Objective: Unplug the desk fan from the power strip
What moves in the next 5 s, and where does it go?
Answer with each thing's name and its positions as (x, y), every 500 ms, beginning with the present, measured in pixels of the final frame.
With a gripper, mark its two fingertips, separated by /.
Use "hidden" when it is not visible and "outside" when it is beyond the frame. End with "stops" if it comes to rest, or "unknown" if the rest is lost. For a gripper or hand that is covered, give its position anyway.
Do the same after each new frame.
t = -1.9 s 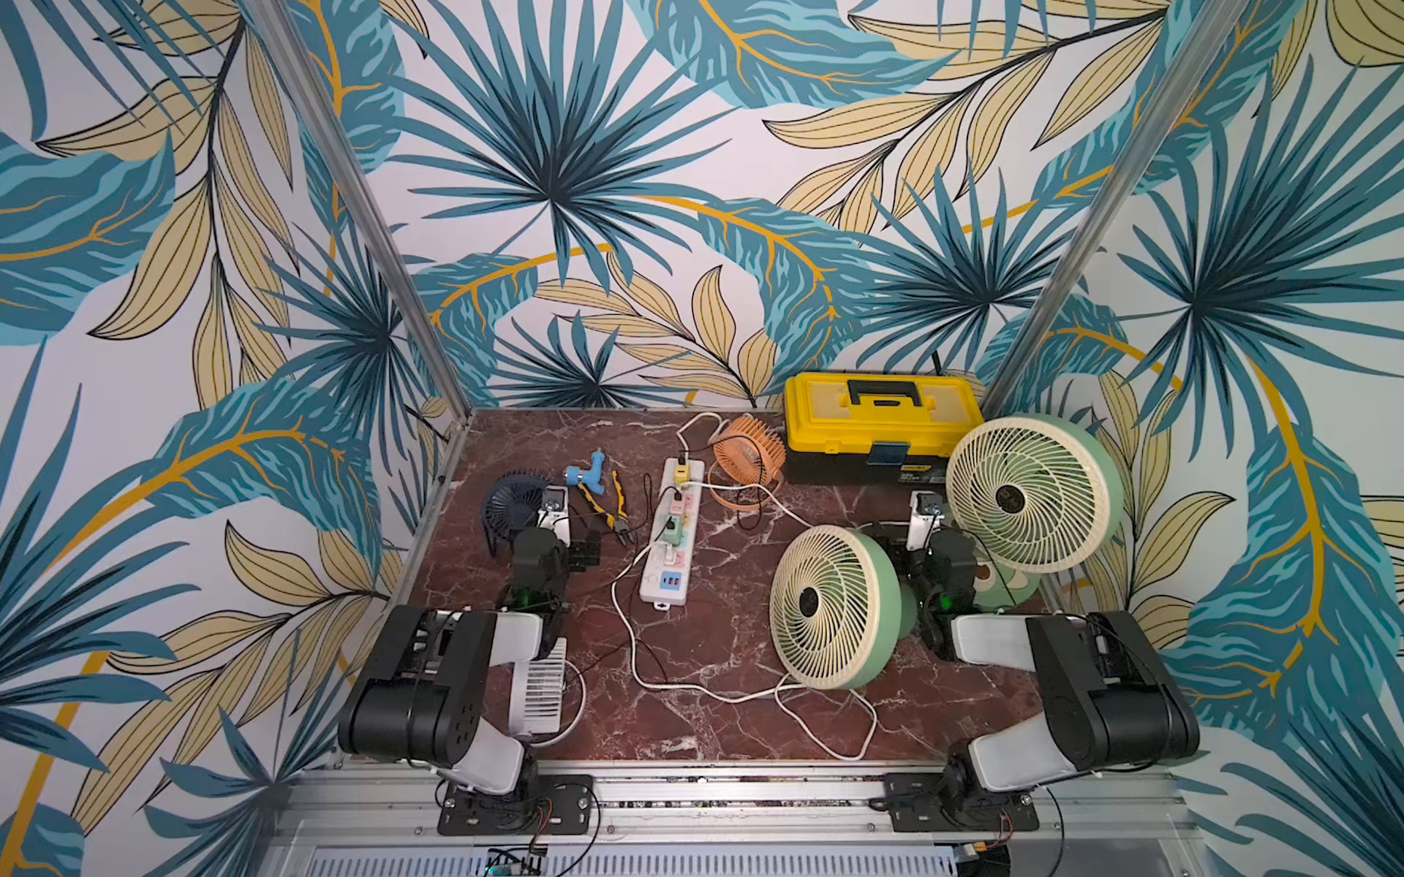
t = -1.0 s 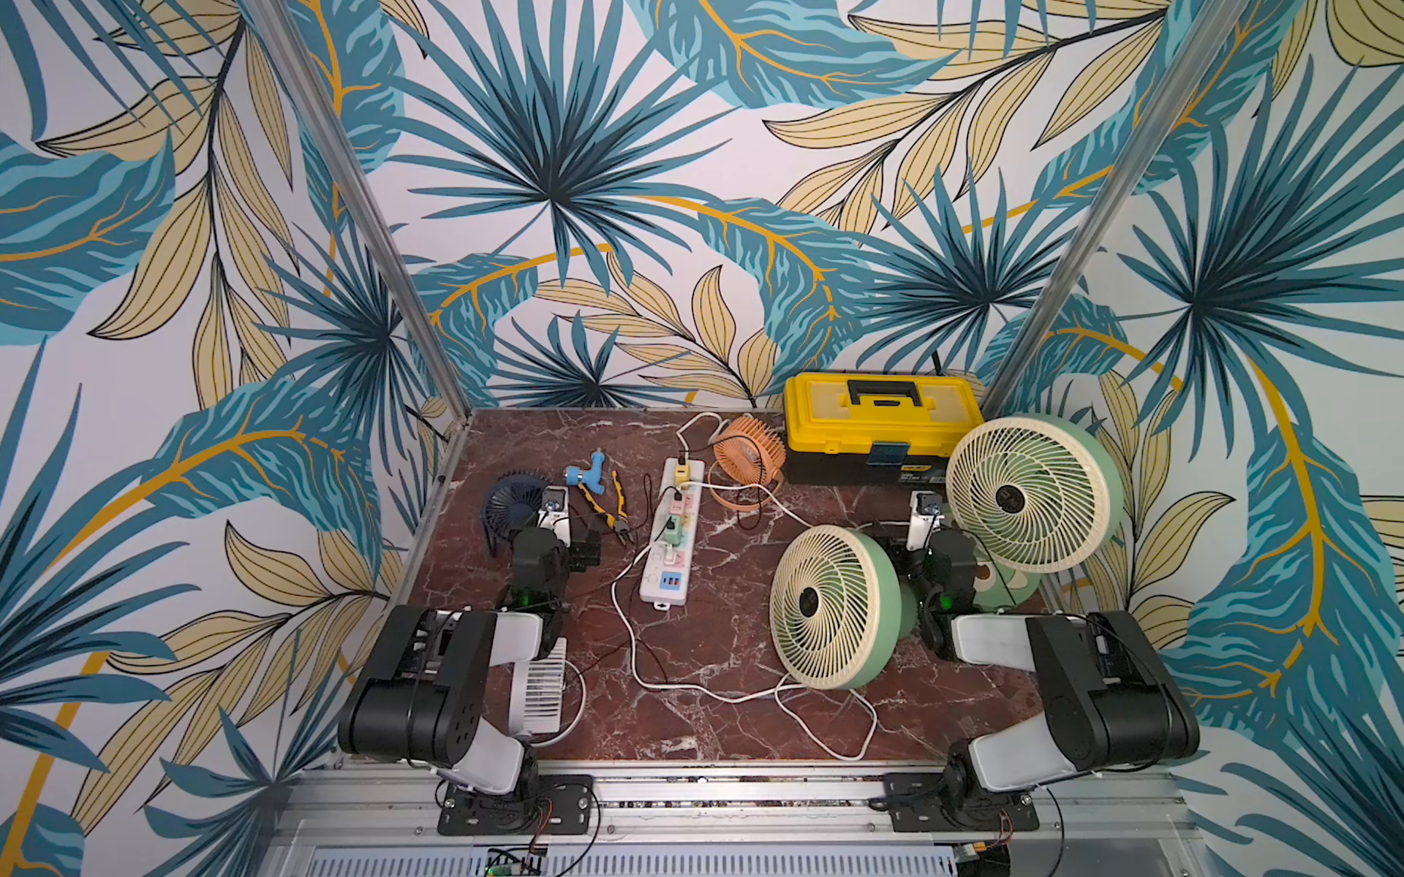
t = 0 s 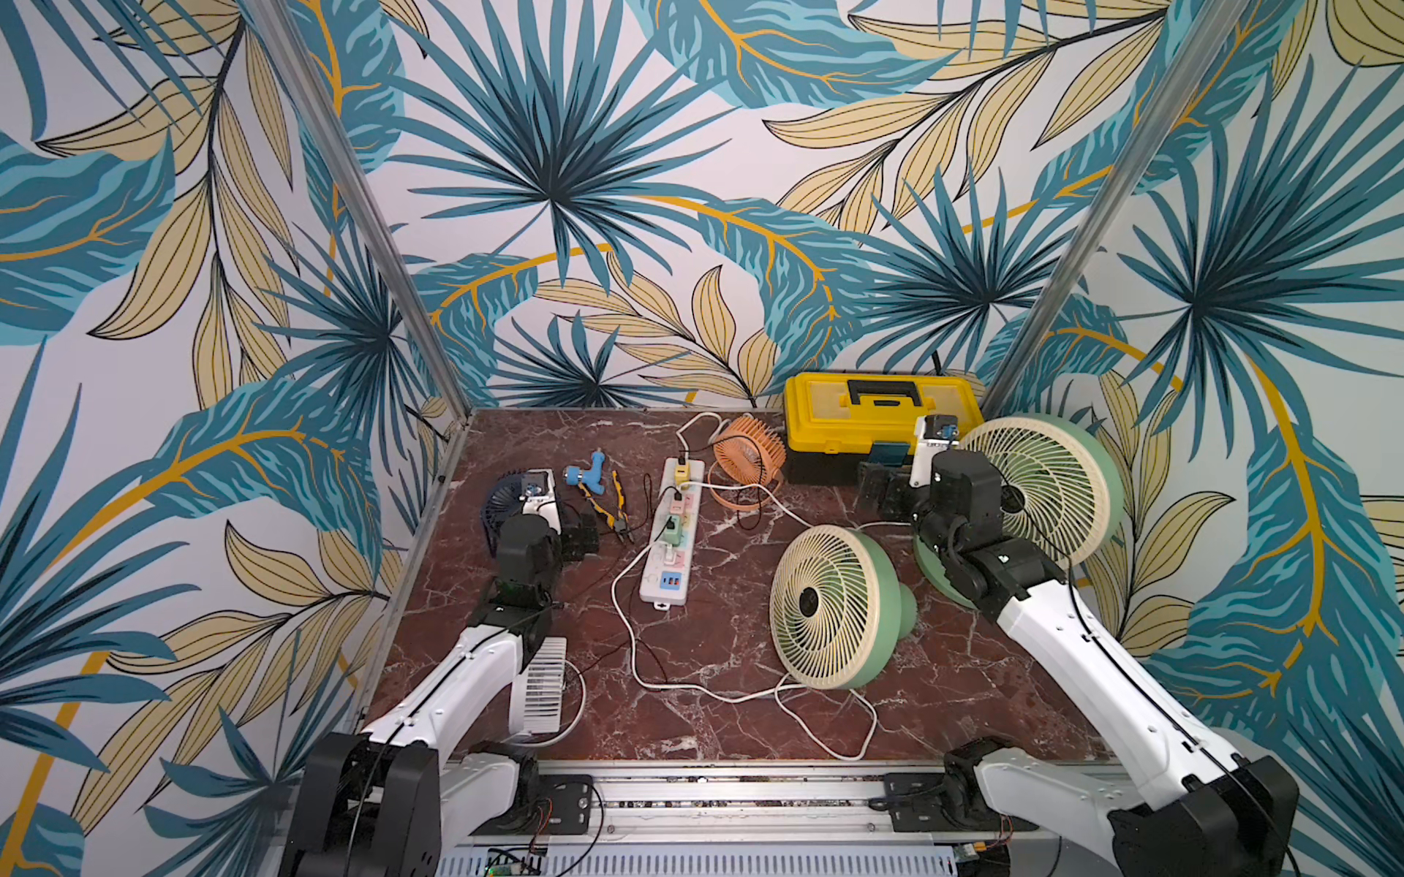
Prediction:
robot's left gripper: (532, 506)/(589, 504) (550, 519)/(606, 514) (550, 529)/(605, 521) (549, 532)/(604, 523) (548, 532)/(603, 523) (552, 534)/(606, 525) (582, 539)/(630, 529) (624, 537)/(657, 524) (646, 549)/(666, 533) (660, 545)/(674, 532) (665, 542)/(676, 531)
robot's right gripper: (862, 467)/(921, 470) (729, 509)/(786, 502) (649, 568)/(703, 559) (634, 571)/(687, 566) (639, 581)/(690, 575) (660, 586)/(708, 580) (679, 587)/(722, 577) (677, 587)/(722, 572) (685, 562)/(728, 553) (682, 555)/(715, 549) (682, 545)/(705, 541)

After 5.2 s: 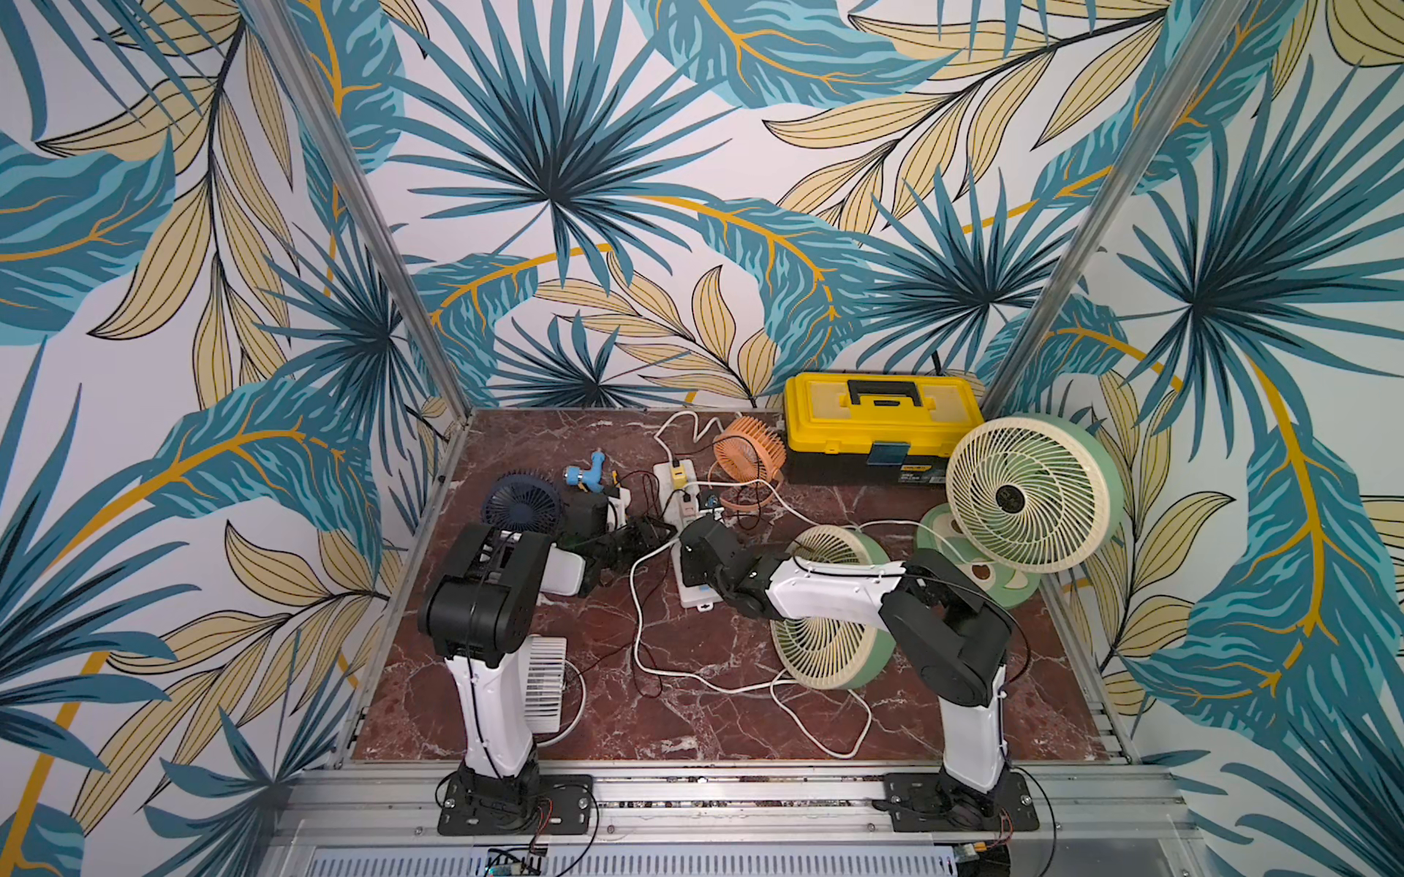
white plug: hidden hidden hidden hidden hidden hidden (705, 551) (722, 599) hidden hidden (739, 636)
robot's right gripper: (686, 546)/(707, 543) (693, 550)/(704, 548) (698, 551)/(705, 549) (699, 551)/(706, 550) (701, 549)/(709, 548) (705, 546)/(712, 545) (722, 545)/(729, 544) (732, 610)/(740, 608) (740, 647)/(747, 644) (733, 635)/(756, 626) (718, 574)/(743, 567)

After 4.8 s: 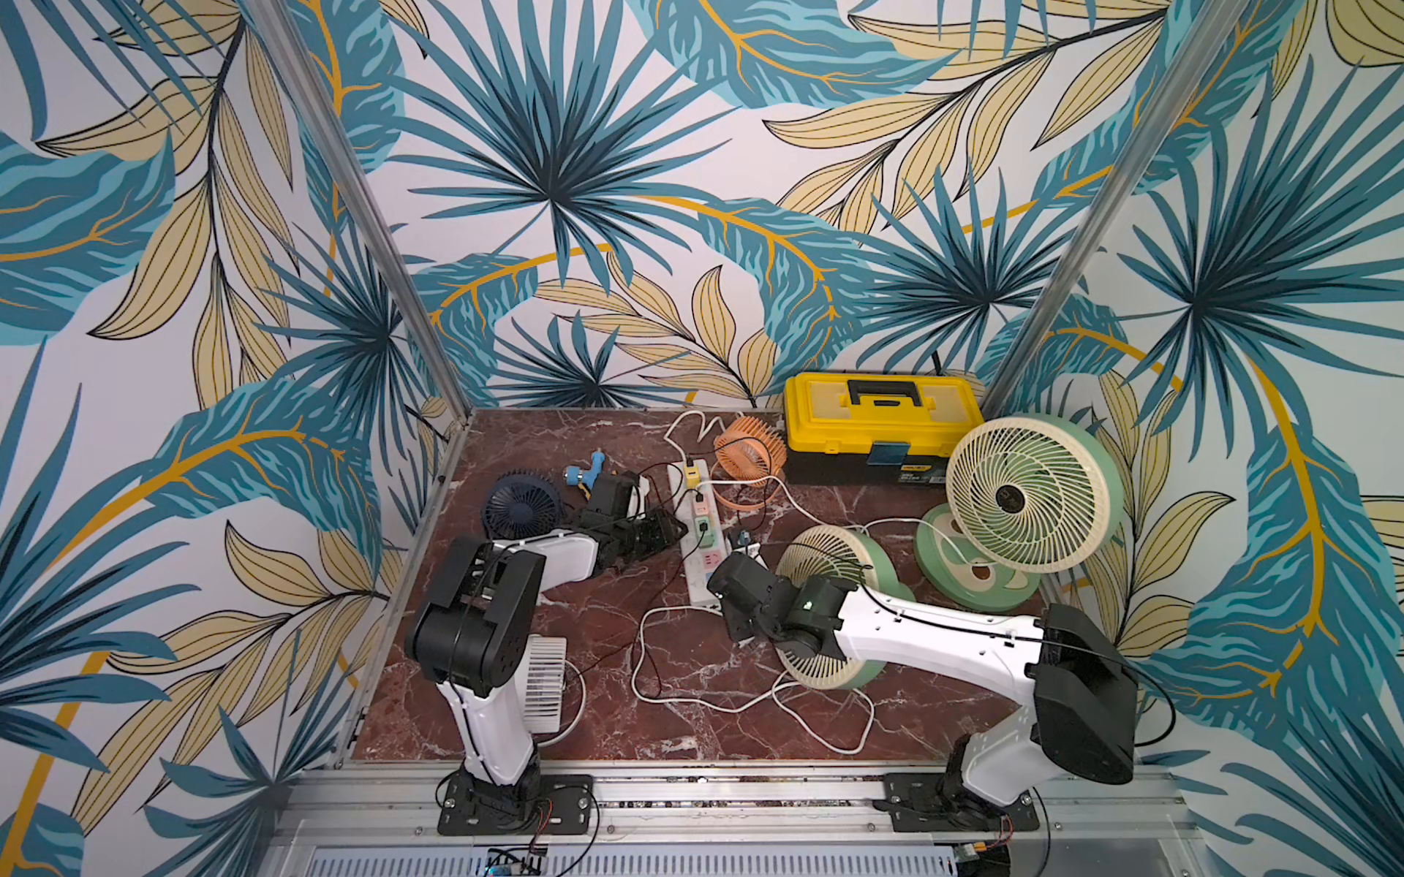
green plug adapter: (704, 524) hidden hidden hidden hidden hidden hidden hidden hidden (695, 502) (643, 533)
robot's left gripper: (672, 538)/(688, 530) (673, 547)/(689, 539) (678, 547)/(694, 538) (678, 547)/(694, 538) (680, 544)/(694, 536) (683, 541)/(695, 536) (684, 540)/(696, 534) (686, 538)/(698, 534) (682, 538)/(698, 532) (663, 512)/(681, 506) (607, 501)/(627, 492)
robot's right gripper: (729, 601)/(753, 592) (700, 557)/(726, 550) (693, 543)/(719, 537) (696, 540)/(715, 536) (698, 537)/(712, 534) (700, 537)/(714, 533) (699, 535)/(713, 532) (697, 531)/(711, 528) (705, 524)/(720, 521) (697, 523)/(713, 519) (645, 550)/(660, 543)

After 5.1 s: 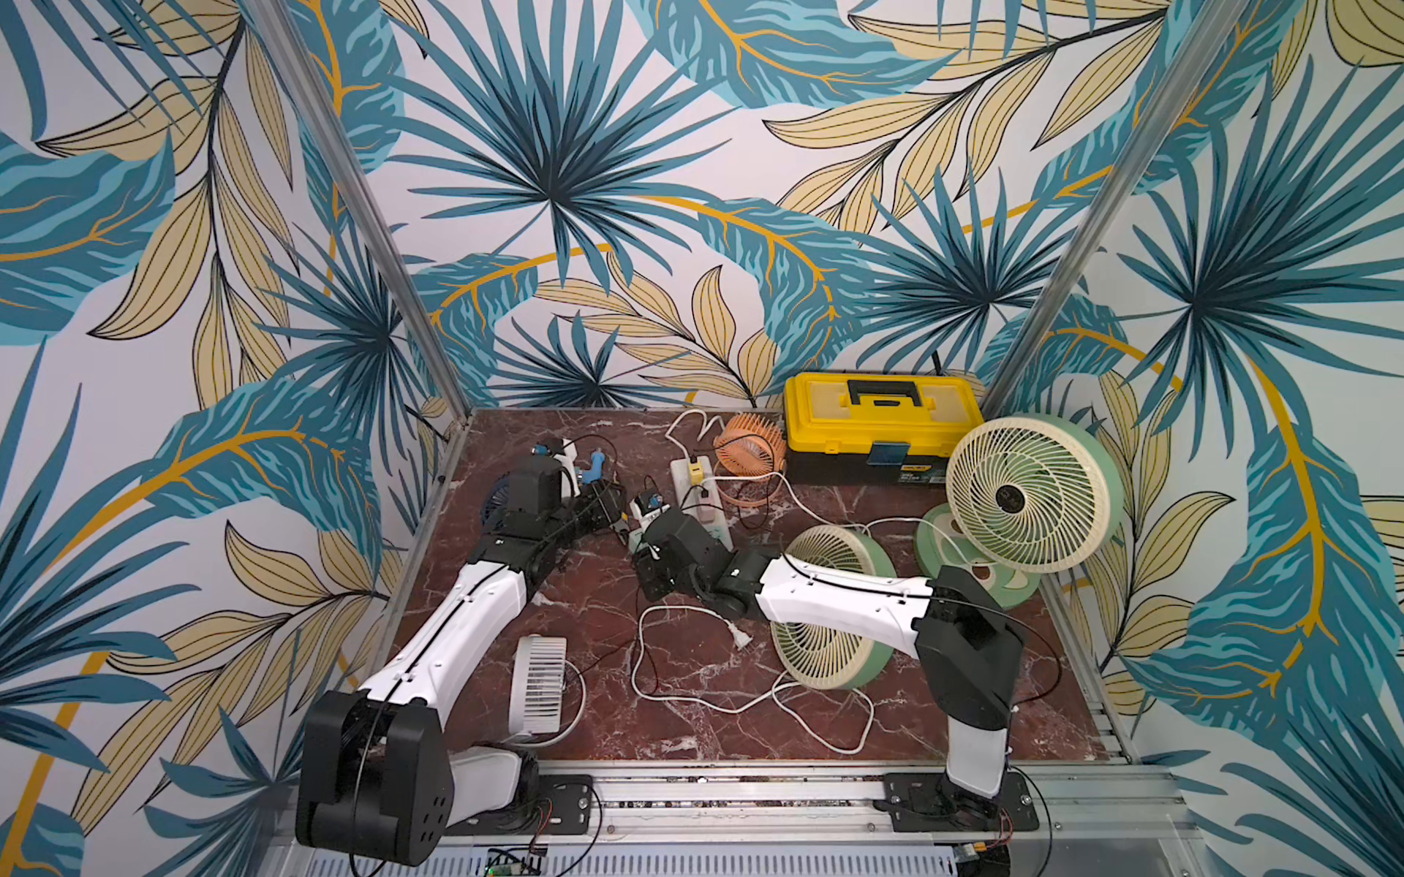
green plug adapter: (636, 537) (592, 563) (575, 605) (570, 619) (558, 614) stops
robot's left gripper: (603, 499)/(624, 490) (565, 515)/(587, 503) (549, 517)/(571, 503) (551, 514)/(573, 501) (566, 515)/(586, 502) (597, 522)/(615, 510) (653, 544)/(670, 533) (675, 550)/(690, 539) (686, 545)/(701, 534) stops
robot's right gripper: (634, 558)/(648, 550) (590, 580)/(604, 571) (578, 642)/(590, 631) (583, 638)/(605, 618) (601, 586)/(629, 567) (672, 536)/(703, 526) (703, 519)/(733, 512) (695, 509)/(723, 504) (695, 499)/(712, 496) (694, 506)/(711, 503) (698, 510)/(711, 507)

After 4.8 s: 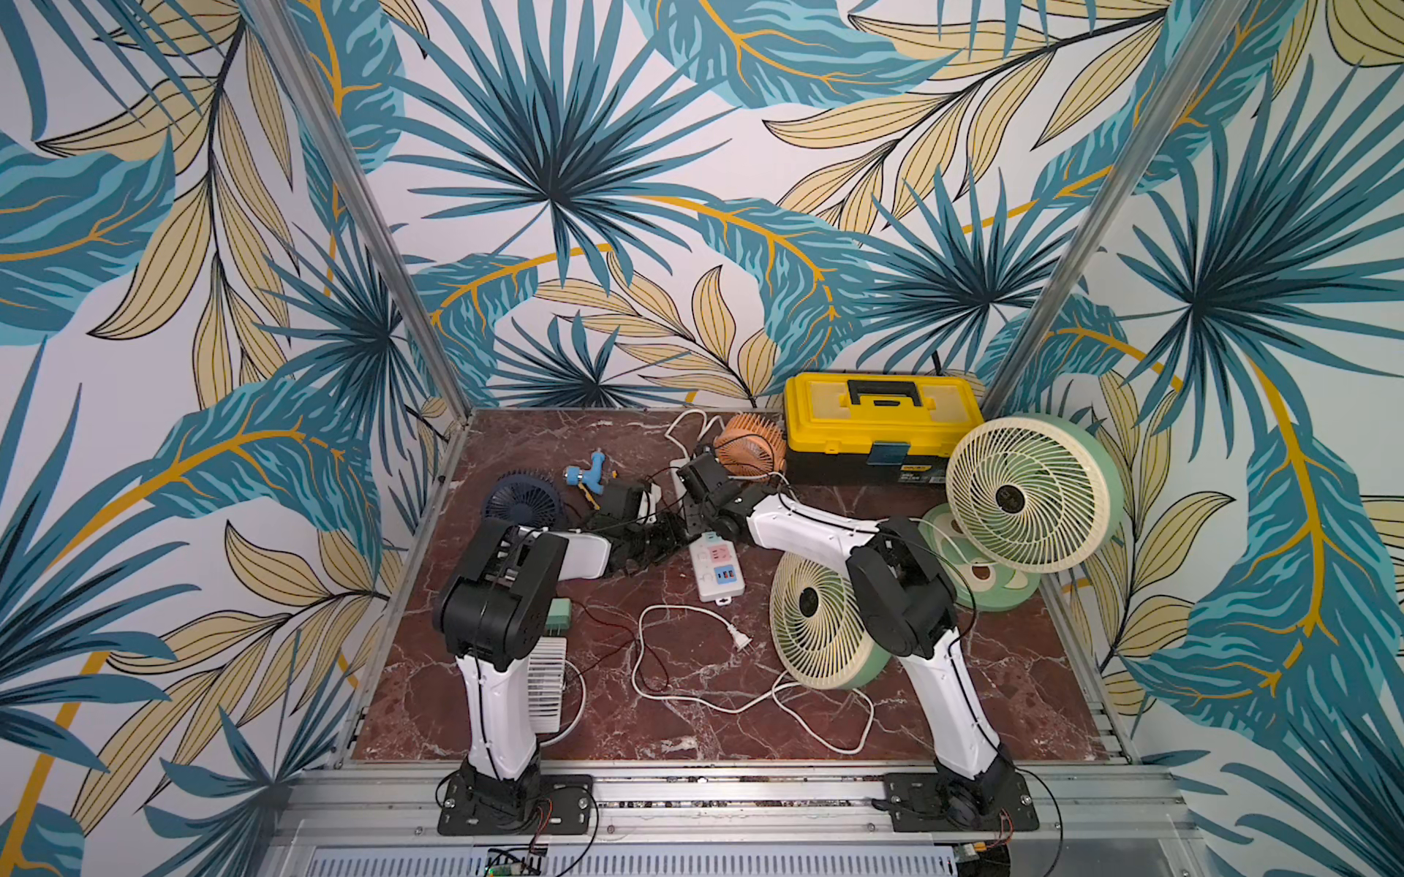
robot's left gripper: (688, 544)/(701, 535) (688, 542)/(701, 533) (687, 542)/(701, 534) (686, 541)/(700, 533) (684, 538)/(698, 531) (671, 531)/(691, 523) (622, 485)/(642, 476) (584, 478)/(604, 467) (543, 481)/(565, 467) stops
robot's right gripper: (697, 507)/(710, 504) (698, 511)/(712, 508) (699, 514)/(713, 512) (700, 516)/(714, 513) (698, 510)/(713, 508) (707, 486)/(722, 485) (705, 486)/(720, 484) (639, 495)/(654, 491) (588, 531)/(601, 525) (576, 538)/(589, 533) (573, 538)/(592, 529)

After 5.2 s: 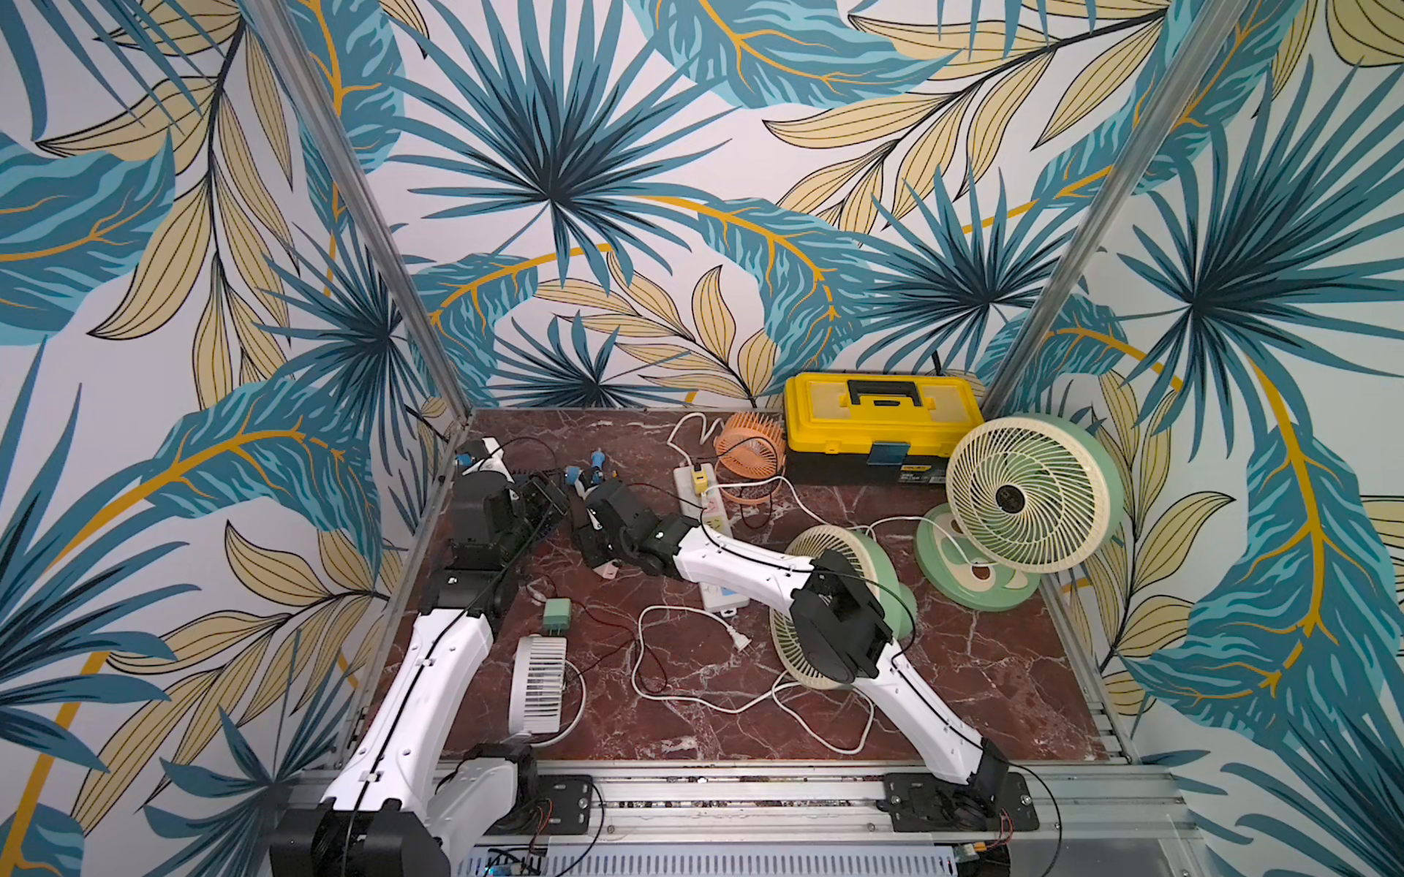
robot's left gripper: (538, 486)/(560, 471) (548, 487)/(570, 473) (588, 503)/(607, 489) (643, 531)/(659, 516) (673, 539)/(688, 524) (689, 550)/(705, 536) (696, 551)/(710, 537) (695, 551)/(710, 538) (691, 548)/(709, 538) (691, 557)/(707, 548) (704, 538)/(709, 533)
robot's right gripper: (573, 537)/(593, 528) (601, 523)/(625, 513) (671, 480)/(696, 475) (691, 486)/(715, 482) (696, 497)/(716, 495) stops

